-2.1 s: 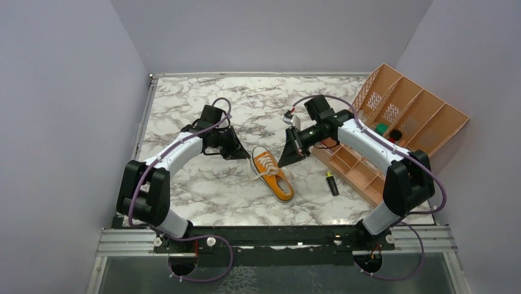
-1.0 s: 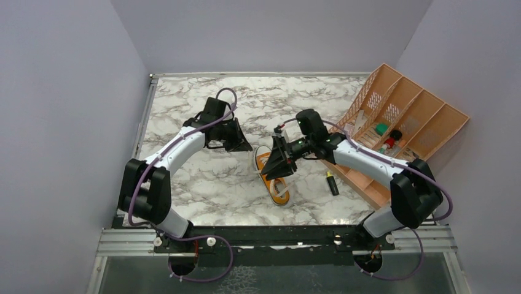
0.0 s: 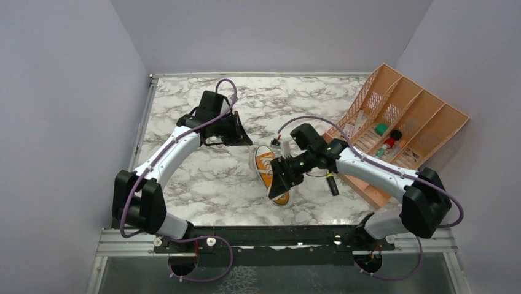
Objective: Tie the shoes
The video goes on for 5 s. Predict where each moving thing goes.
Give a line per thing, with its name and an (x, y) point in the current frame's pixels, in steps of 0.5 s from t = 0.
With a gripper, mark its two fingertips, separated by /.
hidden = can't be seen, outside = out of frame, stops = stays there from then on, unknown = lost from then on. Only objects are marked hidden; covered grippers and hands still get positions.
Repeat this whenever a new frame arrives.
robot's left gripper: (252, 143)/(252, 143) (251, 140)/(251, 140) (253, 139)/(253, 139) (271, 117)/(271, 117) (268, 123)/(274, 121) (261, 165)/(273, 167) (267, 172)/(270, 173) (264, 185)/(264, 185) (260, 195)/(260, 195) (257, 190)/(257, 190) (244, 188)/(244, 188)
robot's right gripper: (270, 196)/(279, 190) (245, 189)/(246, 189) (234, 184)/(243, 177) (267, 151)/(277, 146) (268, 143)/(268, 143) (275, 141)/(275, 141) (275, 141)/(275, 141) (282, 140)/(282, 140) (294, 138)/(295, 138) (310, 144)/(310, 144) (327, 160)/(327, 160)

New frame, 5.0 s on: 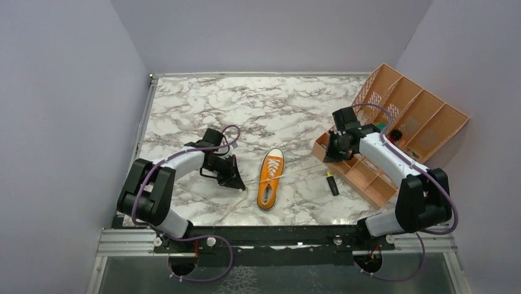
orange sneaker with white laces: (270, 179) (272, 178) (272, 169) stops
robot's left gripper: (244, 188)/(244, 188) (244, 174)/(244, 174) (254, 157)/(254, 157) (277, 154)/(277, 154) (271, 162)/(271, 162) (272, 162)/(272, 162) (279, 154)/(279, 154) (278, 155)/(278, 155) (278, 156)/(278, 156) (279, 156)/(279, 156) (281, 153)/(281, 153)
robot's right gripper: (327, 160)/(327, 160) (330, 154)/(330, 154) (322, 138)/(322, 139) (287, 137)/(287, 137) (241, 160)/(242, 160) (268, 133)/(276, 140) (262, 185)/(271, 173) (240, 181)/(254, 168) (241, 174)/(246, 171) (246, 188)/(246, 188) (268, 163)/(268, 163)

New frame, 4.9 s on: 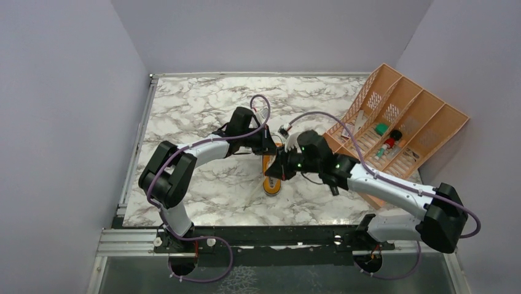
robot's left gripper: (281, 153)/(281, 153) (277, 155)/(277, 155) (274, 153)/(274, 153) (270, 150)/(270, 150) (270, 151)/(270, 151) (270, 150)/(270, 150) (268, 159)/(268, 159) (265, 171)/(265, 171) (262, 183)/(262, 182) (253, 185)/(266, 186) (246, 169)/(258, 168)
robot's right gripper: (266, 172)/(266, 172) (284, 167)/(284, 167) (296, 177)/(307, 174) (283, 171)/(286, 165) (276, 169)/(277, 166) stops

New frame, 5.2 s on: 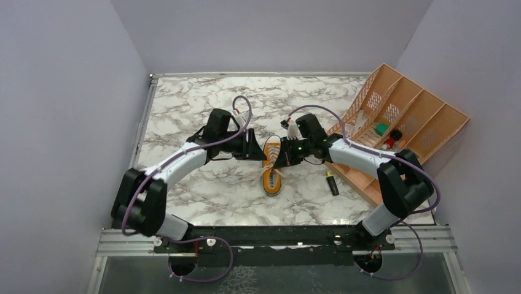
robot's left gripper: (261, 158)/(267, 158) (268, 161)/(272, 161) (270, 161)/(271, 161) (270, 160)/(271, 160) (271, 161)/(271, 161) (271, 158)/(271, 158) (266, 156)/(272, 158) (265, 163)/(268, 164) stops
robot's right gripper: (274, 167)/(274, 167) (274, 166)/(274, 166) (273, 166)/(274, 166) (273, 164)/(273, 164) (271, 162)/(271, 162) (269, 161)/(269, 161) (269, 162)/(270, 162) (269, 162)/(269, 162) (269, 161)/(270, 161) (276, 148)/(279, 148) (270, 158)/(272, 158)

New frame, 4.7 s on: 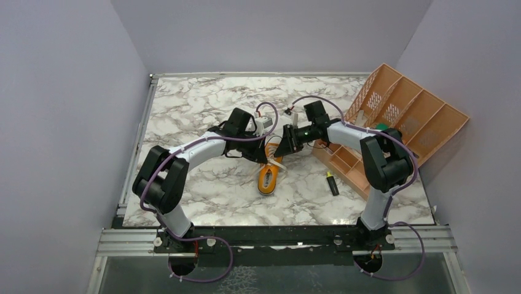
robot's left gripper: (266, 161)/(266, 161) (267, 162)/(267, 162) (268, 163)/(268, 163) (268, 162)/(268, 162) (268, 162)/(268, 162) (270, 163)/(270, 163) (271, 160)/(271, 160) (271, 159)/(271, 159) (275, 159)/(275, 159) (275, 158)/(275, 158) (276, 155)/(276, 155)
robot's right gripper: (274, 156)/(276, 156) (268, 158)/(270, 158) (267, 157)/(268, 157) (268, 157)/(268, 157) (268, 159)/(268, 159) (269, 159)/(269, 160) (270, 158)/(270, 158) (270, 158)/(270, 158) (266, 160)/(267, 161) (282, 144)/(285, 145) (280, 153)/(282, 154)

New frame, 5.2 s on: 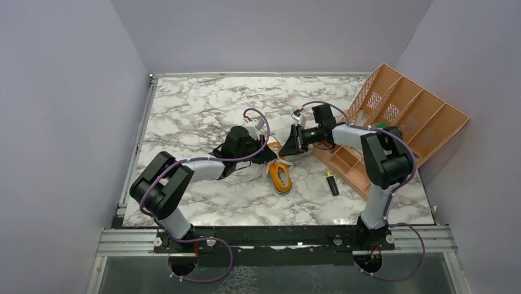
robot's left gripper: (276, 155)/(276, 155) (275, 156)/(275, 156) (275, 157)/(275, 157) (272, 157)/(274, 157) (271, 157)/(273, 157) (266, 161)/(273, 163) (264, 165)/(271, 166) (267, 175)/(267, 175) (261, 187)/(261, 187) (255, 191)/(255, 191) (259, 195)/(259, 195)
robot's right gripper: (279, 154)/(280, 155) (275, 156)/(276, 158) (275, 157)/(275, 158) (276, 157)/(276, 157) (277, 154)/(277, 154) (279, 149)/(279, 149) (279, 149)/(279, 149) (281, 152)/(281, 152) (290, 153)/(290, 153) (301, 139)/(301, 139) (277, 153)/(282, 155)

